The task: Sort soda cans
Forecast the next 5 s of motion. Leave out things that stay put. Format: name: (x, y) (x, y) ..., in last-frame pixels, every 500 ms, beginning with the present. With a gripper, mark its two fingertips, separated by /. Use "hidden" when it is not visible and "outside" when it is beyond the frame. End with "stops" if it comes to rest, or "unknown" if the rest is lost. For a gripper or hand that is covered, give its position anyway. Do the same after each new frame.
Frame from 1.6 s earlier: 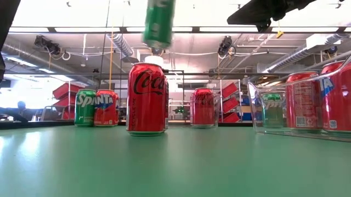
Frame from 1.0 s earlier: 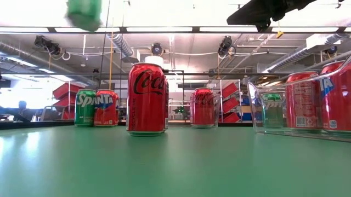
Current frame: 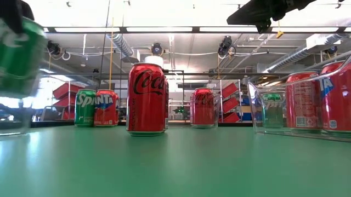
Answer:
green Sprite can: (19, 59) (48, 71) (77, 83) (88, 99) (95, 100) (97, 99) stops
clear plastic bin: (12, 103) (28, 99) (44, 94) (50, 92) (54, 92) stops
robot's left gripper: (30, 46)/(25, 32) (55, 68)/(57, 59) (78, 70)/(88, 62) (86, 88)/(98, 81) (91, 91)/(108, 80) (99, 75)/(111, 65) (87, 47)/(95, 45) (82, 57)/(82, 58) (85, 65)/(90, 65) (76, 82)/(84, 85) (80, 88)/(89, 89)

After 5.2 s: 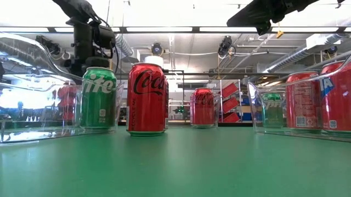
green Sprite can: (85, 108) (84, 108) (82, 107) (82, 107) (83, 107) (83, 107) (84, 107) (78, 107) (77, 112) (72, 117) (73, 117)
robot's left gripper: (80, 89)/(89, 90) (81, 92)/(90, 93) (78, 89)/(86, 91) (77, 87)/(87, 91) (82, 89)/(94, 91) (76, 98)/(85, 101) (76, 101)/(81, 103) (70, 93)/(75, 95) (75, 90)/(77, 91) (69, 97)/(71, 98) (76, 102)/(81, 102)

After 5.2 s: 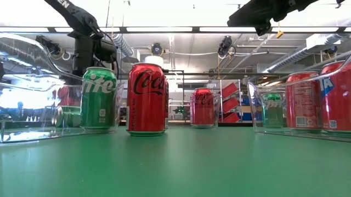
green Sprite can: (73, 117) (73, 117) (73, 117) (73, 117) (69, 115) (64, 113) (72, 83) (91, 41) (110, 25) (123, 19) (122, 16)
robot's left gripper: (76, 102)/(84, 102) (75, 105)/(84, 106) (74, 110)/(82, 114) (68, 114)/(78, 118) (67, 116)/(75, 120) (58, 110)/(64, 113) (67, 78)/(76, 79) (86, 40)/(94, 33) (115, 27)/(115, 18) (123, 19)/(117, 8) (122, 17)/(116, 6)
robot's right gripper: (229, 21)/(229, 24) (230, 21)/(229, 24) (230, 20)/(228, 25) (230, 19)/(228, 25) (231, 18)/(228, 25) (231, 18)/(228, 25) (228, 10)/(226, 18) outside/(199, 6) outside/(168, 5) outside/(156, 6) outside/(137, 5)

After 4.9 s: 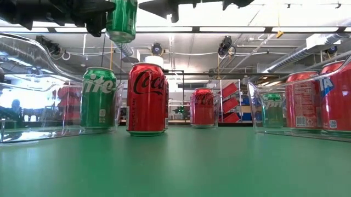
green Sprite can: (99, 99) (99, 99) (99, 99) (99, 99) (99, 99) (99, 99) (100, 99) (101, 100) (103, 100) (107, 100) (107, 100)
green Sprite can: (122, 15) (122, 18) (122, 19) (123, 12) (115, 8) (98, 16) (91, 39) (83, 62) (82, 77) (87, 87) (89, 96)
robot's left gripper: (122, 17)/(116, 6) (122, 19)/(115, 8) (123, 22)/(115, 10) (123, 24)/(114, 12) (114, 32)/(108, 23) (110, 28)/(109, 21) stops
robot's right gripper: outside/(139, 5) outside/(121, 5) outside/(118, 2) outside outside outside outside/(71, 18) (46, 25)/(72, 41) (59, 51)/(82, 62) (63, 60)/(86, 69) (60, 59)/(87, 70)

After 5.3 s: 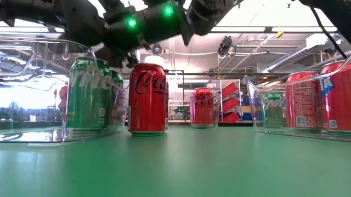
green Sprite can: (273, 111) (273, 111) (273, 111) (273, 111) (273, 111) (273, 111) (273, 111) (270, 111) (237, 69) (201, 33) (155, 14)
robot's left gripper: (110, 30)/(109, 23) (113, 29)/(114, 20) (120, 18)/(120, 17) (119, 25)/(119, 25) (119, 28)/(119, 28) (119, 31)/(119, 30) (118, 33)/(118, 33) (118, 34)/(118, 34) (118, 34)/(118, 34) (115, 37)/(115, 37) (111, 31)/(111, 31)
robot's right gripper: (53, 49)/(82, 61) (86, 22)/(100, 31) (115, 45)/(115, 46) (159, 49)/(159, 49) (238, 63)/(239, 63) (253, 80)/(265, 78) (260, 97)/(277, 92) (258, 109)/(270, 106) (230, 68)/(241, 70) (194, 21)/(204, 30) outside/(152, 9)

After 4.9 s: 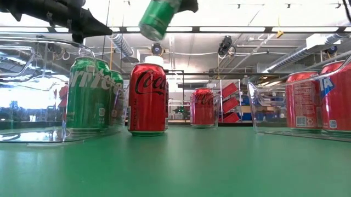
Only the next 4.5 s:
green Sprite can: (161, 15) (133, 10) (106, 5) (142, 19) (180, 39) (160, 64) (147, 91) (141, 91) (140, 92) (139, 92)
robot's left gripper: (113, 32)/(113, 32) (107, 31)/(107, 31) (102, 43)/(102, 43) (94, 40)/(94, 40) (101, 24)/(101, 24) (112, 25)/(112, 25) (115, 27)/(115, 27) (115, 24)/(115, 24) (115, 25)/(115, 24) (115, 4)/(115, 4)
robot's right gripper: outside/(162, 13) outside/(110, 8) outside/(101, 9) outside/(143, 13) (181, 33)/(175, 48) (158, 59)/(157, 70) (137, 82)/(145, 88) (128, 82)/(141, 89) (124, 82)/(144, 94) (121, 38)/(138, 63)

